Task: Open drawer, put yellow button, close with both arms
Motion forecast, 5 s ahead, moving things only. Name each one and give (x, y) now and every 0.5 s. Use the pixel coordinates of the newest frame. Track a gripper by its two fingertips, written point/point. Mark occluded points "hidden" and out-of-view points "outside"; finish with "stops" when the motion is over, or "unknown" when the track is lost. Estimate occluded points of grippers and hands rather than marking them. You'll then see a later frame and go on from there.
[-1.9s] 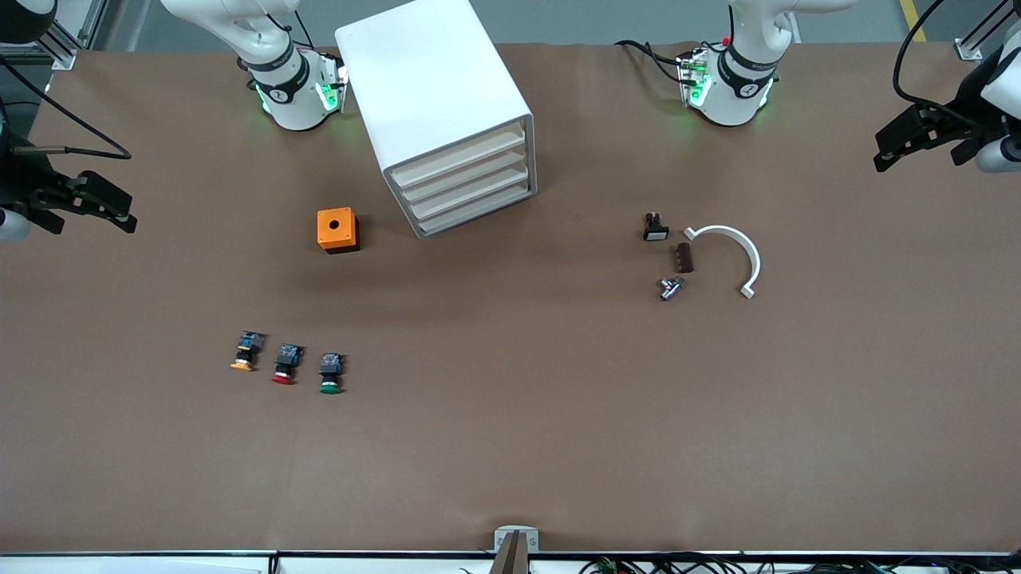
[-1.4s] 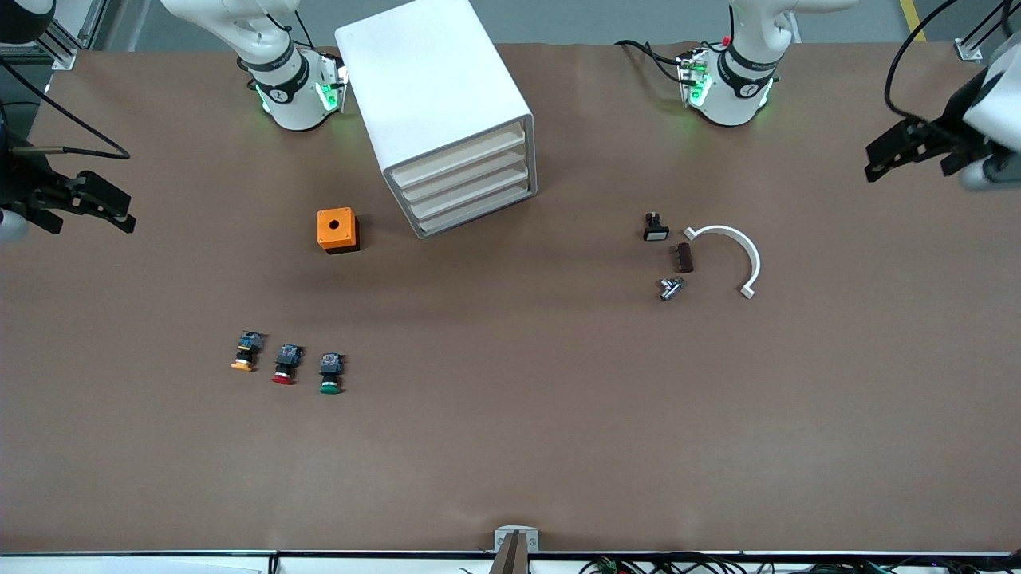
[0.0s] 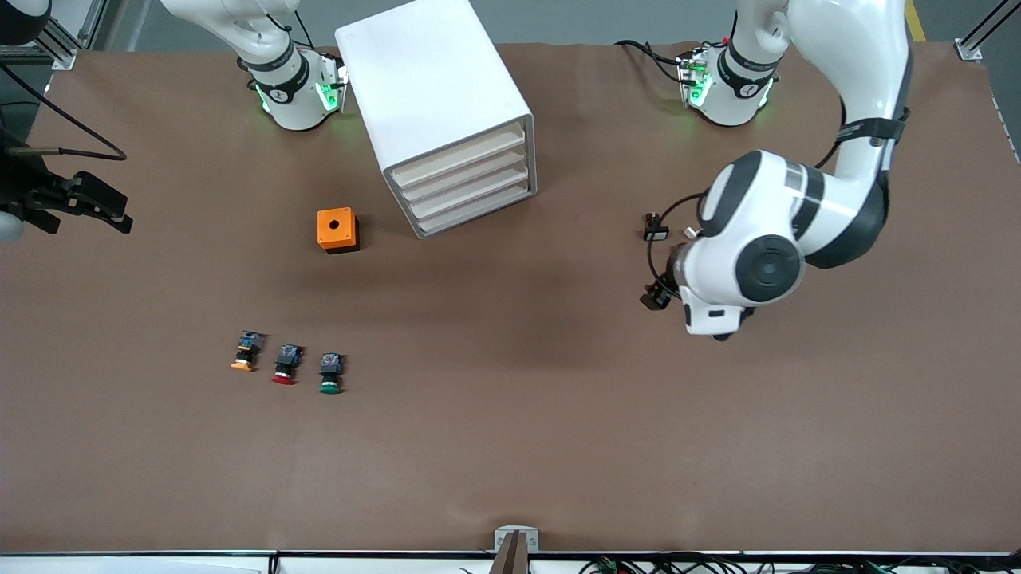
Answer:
yellow push button: (247, 351) (247, 351) (247, 351) (247, 351) (247, 351) (244, 353) (242, 354) (241, 355) (238, 328) (270, 270) (331, 226)
white drawer: (437, 102) (437, 102) (437, 102) (437, 102) (440, 108) (449, 131) (457, 152) (464, 169) stops
robot's left gripper: (651, 289)/(684, 251) (618, 261)/(630, 214) (586, 248)/(578, 205) (528, 222)/(514, 186) (478, 175)/(471, 152) (468, 158)/(467, 152) (492, 201)/(490, 196) (494, 244)/(489, 228) (554, 299)/(540, 258) (645, 326)/(634, 275) (672, 327)/(673, 273)
robot's right gripper: (60, 228)/(127, 227) (88, 251)/(150, 249) (150, 306)/(201, 304) (188, 334)/(232, 336) (211, 339)/(252, 343) (225, 338)/(255, 342) (234, 343)/(248, 345) (233, 342)/(247, 344) (231, 315)/(245, 319) (265, 254)/(280, 261) (331, 205)/(344, 218)

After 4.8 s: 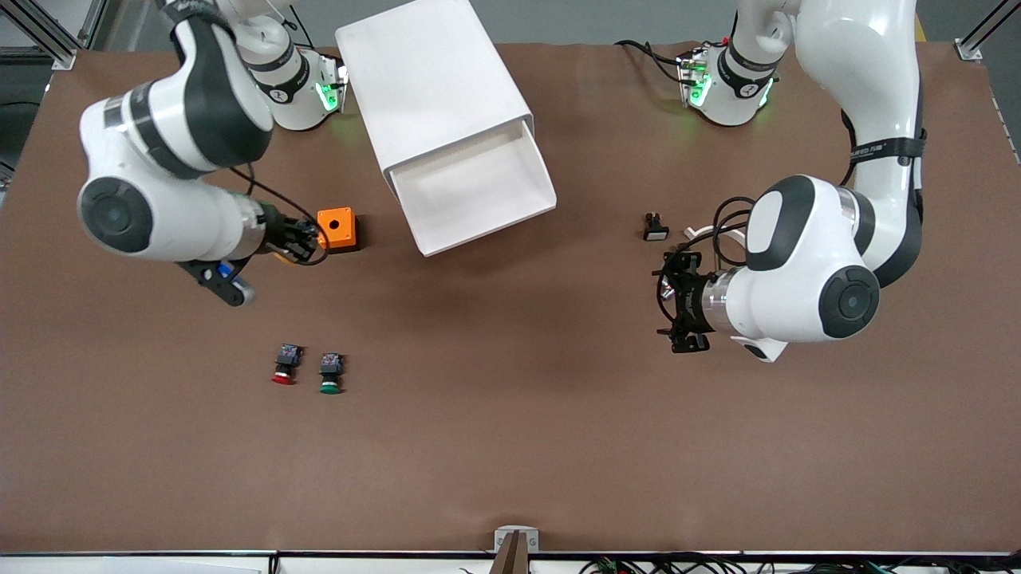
yellow push button: (298, 244) (376, 204) (431, 202) (467, 210) (473, 215) (474, 217) (474, 217) (474, 217) (474, 217) (470, 207) (460, 176)
white drawer: (464, 169) (464, 169) (464, 169) (464, 169) (464, 169) (464, 169) (464, 169) (464, 169) (464, 169) (460, 159) (448, 129)
robot's left gripper: (662, 329)/(656, 276) (675, 320)/(687, 267) (701, 292)/(728, 244) (710, 289)/(741, 244) (725, 291)/(759, 248) (766, 303)/(808, 268) (693, 305)/(739, 281) (599, 281)/(647, 269) (531, 270)/(578, 259) (497, 238)/(542, 228) (482, 192)/(527, 183)
robot's right gripper: (297, 225)/(312, 236) (383, 188)/(393, 204) (441, 186)/(447, 203) (481, 193)/(485, 209) (479, 199)/(484, 225) (433, 191)/(450, 238) (255, 226)/(293, 260) (102, 242)/(157, 256) (46, 223)/(110, 229) (45, 223)/(109, 224) (33, 221)/(98, 222)

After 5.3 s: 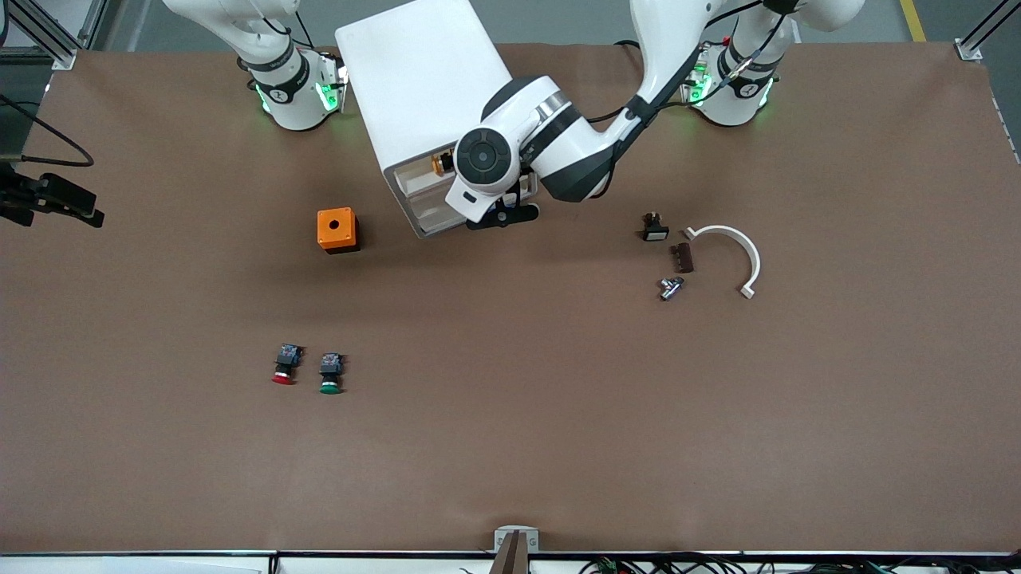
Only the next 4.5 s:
robot's left gripper: (477, 178)/(520, 170) (472, 170)/(515, 163) (507, 219)/(551, 206) (638, 293)/(685, 270) (765, 303)/(818, 282) (860, 247)/(922, 228) (887, 206)/(955, 193) (887, 181)/(956, 172) (855, 177)/(923, 171) (850, 170)/(918, 166)
robot's right gripper: (33, 220)/(99, 221) (25, 225)/(92, 226) (35, 228)/(102, 228) (36, 228)/(102, 228) (36, 228)/(103, 228) (44, 219)/(109, 219) (46, 217)/(111, 216) (63, 216)/(125, 214) stops

